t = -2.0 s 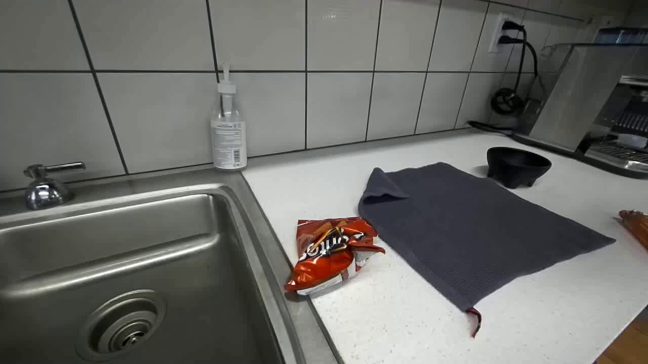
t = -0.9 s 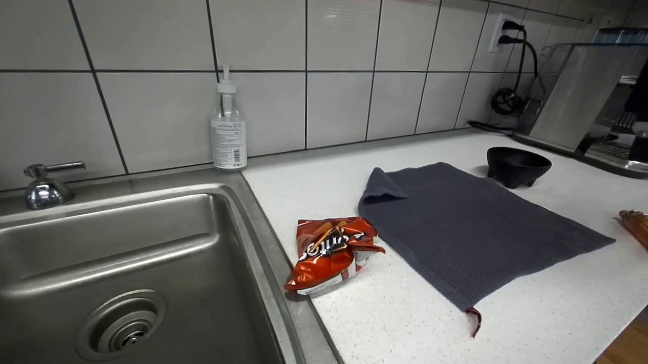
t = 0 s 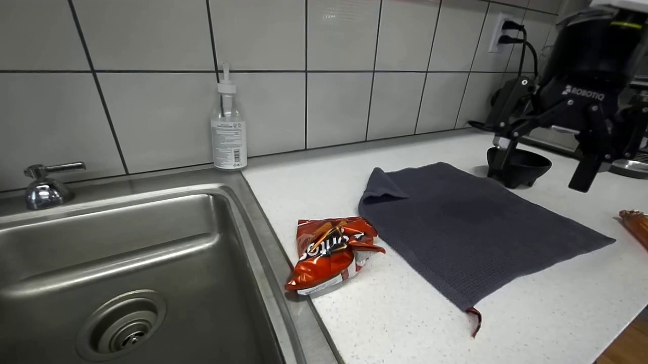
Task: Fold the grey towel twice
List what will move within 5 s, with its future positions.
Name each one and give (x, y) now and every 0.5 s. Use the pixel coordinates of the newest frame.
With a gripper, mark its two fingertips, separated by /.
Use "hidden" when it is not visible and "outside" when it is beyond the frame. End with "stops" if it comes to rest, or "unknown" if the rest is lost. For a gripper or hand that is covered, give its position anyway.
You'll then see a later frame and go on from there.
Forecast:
gripper: (573, 189)/(503, 172) (526, 190)/(459, 171) (471, 193)/(415, 175) (433, 195)/(385, 176) (416, 196)/(373, 176) (408, 195)/(368, 174) (406, 197)/(367, 175) (401, 201)/(364, 179) (400, 201)/(363, 178) (397, 201)/(362, 178) (384, 197)/(370, 188)

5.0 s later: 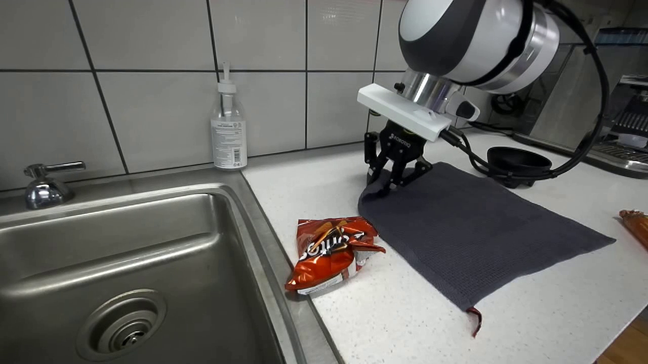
grey towel: (468, 227) (468, 227) (469, 227) (471, 225) (474, 223) (480, 222) (485, 221) (489, 219) (492, 218) (493, 217) (499, 218)
gripper: (384, 197)/(370, 188) (377, 192)/(376, 191) (379, 187)/(377, 186) (387, 174)/(385, 173) (404, 165)/(402, 164) (423, 157)/(421, 156) (445, 154)/(443, 153) (468, 145)/(466, 145) (487, 146)/(485, 146) (504, 154)/(502, 153) (525, 159)/(522, 159)

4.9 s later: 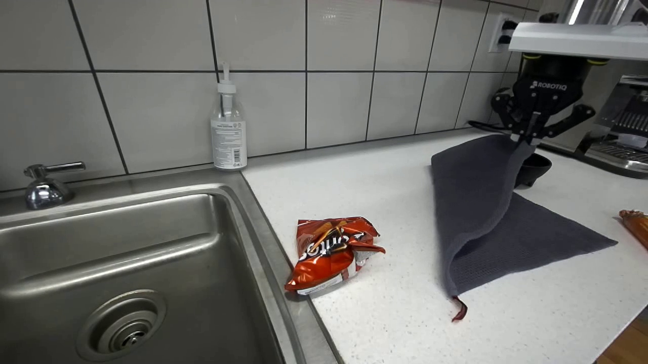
grey towel: (497, 216) (506, 222) (514, 224) (516, 230) (518, 233) stops
gripper: (519, 157)/(516, 156) (543, 169)/(540, 168) (566, 181)/(563, 181) (582, 200)/(579, 200) (606, 219)/(568, 217) (619, 205)/(545, 202) (598, 187)/(529, 183) (577, 171)/(512, 166) (542, 168)/(484, 161) (504, 175)/(453, 166) (495, 173)/(449, 164)

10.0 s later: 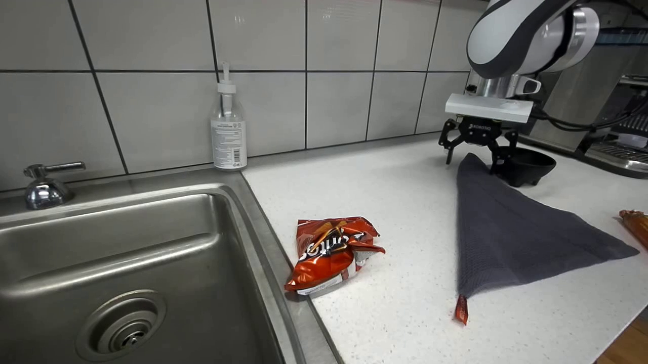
grey towel: (522, 234) (522, 234) (522, 234) (520, 233) (517, 232) (514, 231) (512, 228) (512, 227) (511, 225) stops
gripper: (490, 173)/(450, 165) (487, 175)/(448, 167) (486, 172)/(447, 164) (479, 172)/(450, 166) (465, 169)/(460, 168) (462, 166)/(460, 166) (462, 160)/(460, 160) (468, 152)/(467, 151) (481, 144)/(479, 144) (495, 139)/(494, 138) (508, 133)/(507, 133)

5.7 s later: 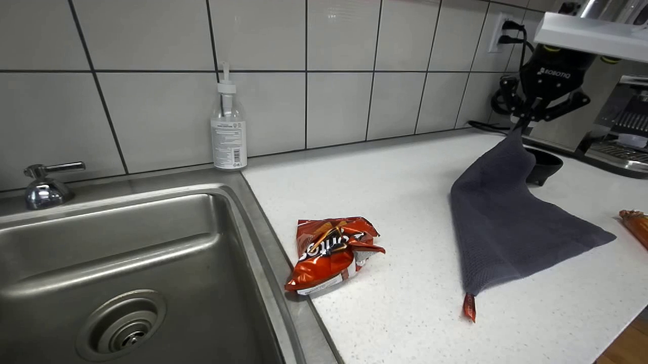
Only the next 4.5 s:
grey towel: (514, 220) (516, 221) (518, 222) (520, 224) (520, 226) (519, 229) (517, 236) (517, 238) stops
gripper: (515, 137)/(513, 137) (516, 140)/(514, 139) (516, 141)/(515, 141) (516, 147)/(514, 147) (521, 153)/(519, 152) (518, 166)/(516, 165) (506, 176)/(504, 176) (507, 184)/(505, 183) (525, 192)/(493, 184) (548, 191)/(483, 176)

